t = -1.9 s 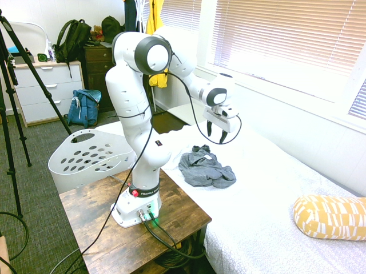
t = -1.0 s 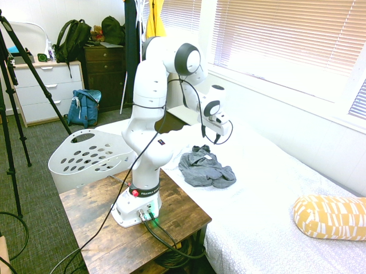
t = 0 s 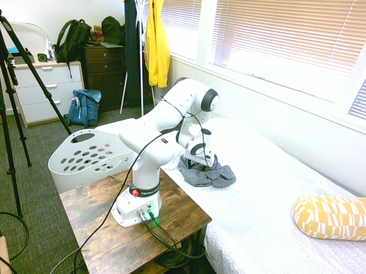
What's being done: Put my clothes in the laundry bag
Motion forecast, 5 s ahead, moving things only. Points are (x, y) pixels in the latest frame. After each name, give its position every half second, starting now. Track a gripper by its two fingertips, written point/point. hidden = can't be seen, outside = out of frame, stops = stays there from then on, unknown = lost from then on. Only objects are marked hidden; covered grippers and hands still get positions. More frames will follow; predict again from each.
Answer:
grey shirt: (206, 170) (206, 171) (206, 171) (205, 171) (205, 168) (204, 162) (180, 133) (141, 104) (130, 92) (112, 118) (101, 138)
gripper: (201, 171)/(191, 167) (200, 174)/(189, 170) (198, 174)/(190, 171) (195, 172)/(191, 171) (193, 170)/(192, 170) (197, 143)/(196, 143) (176, 104)/(175, 104) (137, 50)/(136, 50) (118, 40)/(117, 40) (107, 70)/(105, 70) (92, 117)/(91, 117)

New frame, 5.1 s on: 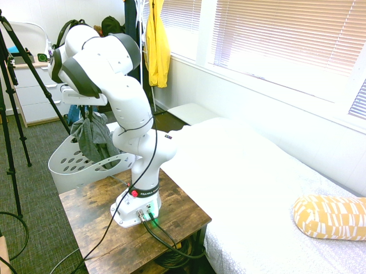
grey shirt: (98, 143) (112, 152) (117, 155) stops
gripper: (91, 122)/(90, 122) (94, 127)/(90, 127) (110, 125)/(101, 124) (134, 122)/(121, 120) (128, 128)/(117, 125) (130, 132)/(119, 131) (135, 140)/(124, 139) (134, 141)/(123, 140) (130, 141)/(122, 139) (127, 139)/(124, 138) (127, 137)/(126, 137)

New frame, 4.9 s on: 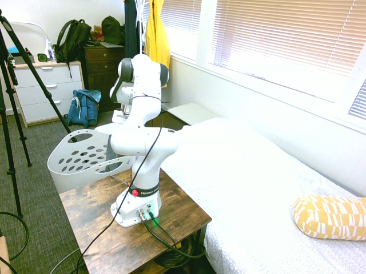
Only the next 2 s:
grey shirt: (117, 155) (112, 151) (109, 150) hidden hidden
gripper: (126, 138)/(126, 138) (124, 127)/(124, 127) (111, 125)/(111, 125) (110, 124)/(109, 123) (134, 119)/(128, 119)

